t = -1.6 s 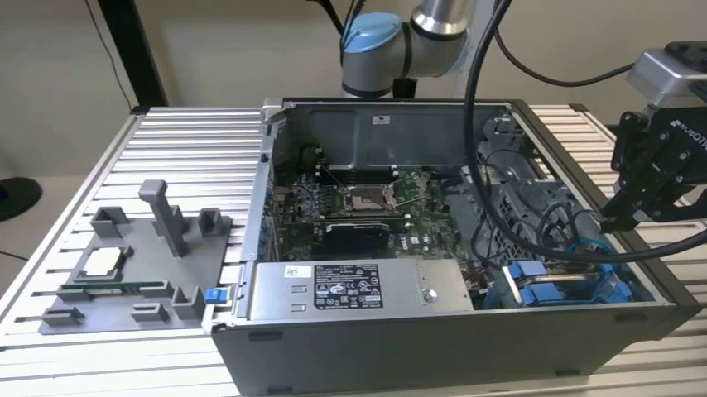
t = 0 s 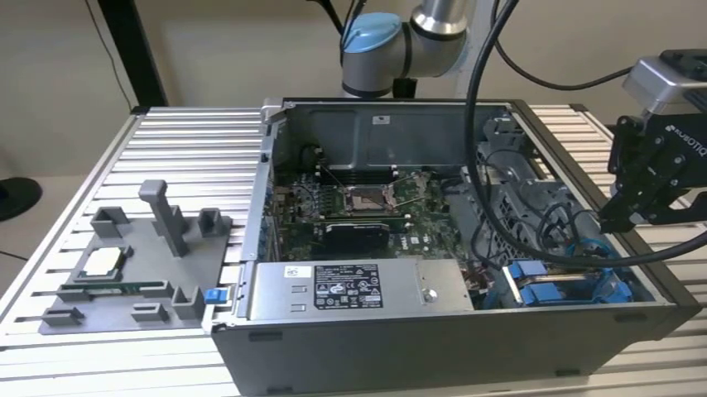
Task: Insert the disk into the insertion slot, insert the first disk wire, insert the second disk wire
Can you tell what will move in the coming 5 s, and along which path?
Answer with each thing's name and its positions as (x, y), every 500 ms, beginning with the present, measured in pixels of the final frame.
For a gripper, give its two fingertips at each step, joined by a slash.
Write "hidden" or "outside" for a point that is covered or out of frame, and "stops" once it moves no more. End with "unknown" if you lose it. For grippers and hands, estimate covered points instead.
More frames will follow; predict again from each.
gripper: (597, 183)/(646, 246) (612, 220)/(612, 220) (611, 221)/(611, 221) (610, 220)/(610, 220) (604, 217)/(604, 217) (600, 211)/(600, 211) (584, 212)/(584, 212) (573, 213)/(573, 213) (565, 218)/(565, 218) stops

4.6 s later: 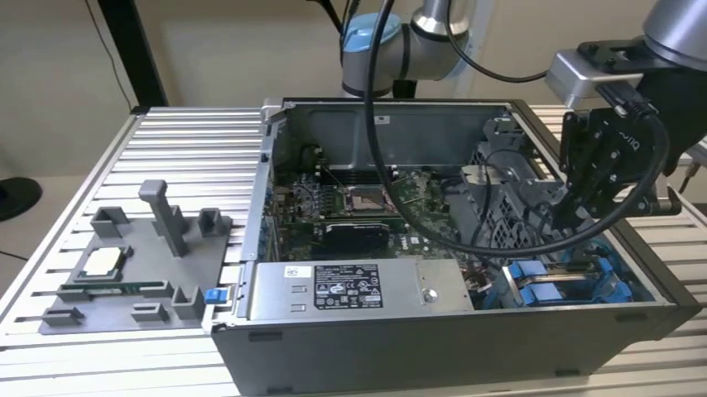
gripper: (565, 218)/(565, 218) (563, 221)/(563, 221) (563, 224)/(563, 224) (564, 227)/(564, 227) (565, 230)/(565, 230) (565, 230)/(565, 230) (565, 230)/(565, 230) (565, 234)/(565, 234) (569, 242)/(569, 242) (572, 249)/(572, 249) (570, 251)/(570, 251)

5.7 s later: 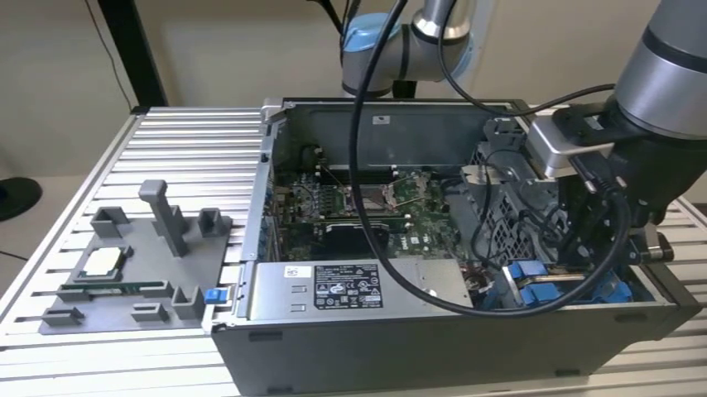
gripper: (571, 252)/(571, 252) (571, 252)/(571, 252) (572, 252)/(572, 252) (573, 252)/(573, 252) (572, 253)/(572, 253) (571, 253)/(571, 253) (572, 253)/(572, 253) (572, 254)/(572, 254) (571, 255)/(571, 255) (569, 258)/(569, 258) (554, 221)/(595, 287)

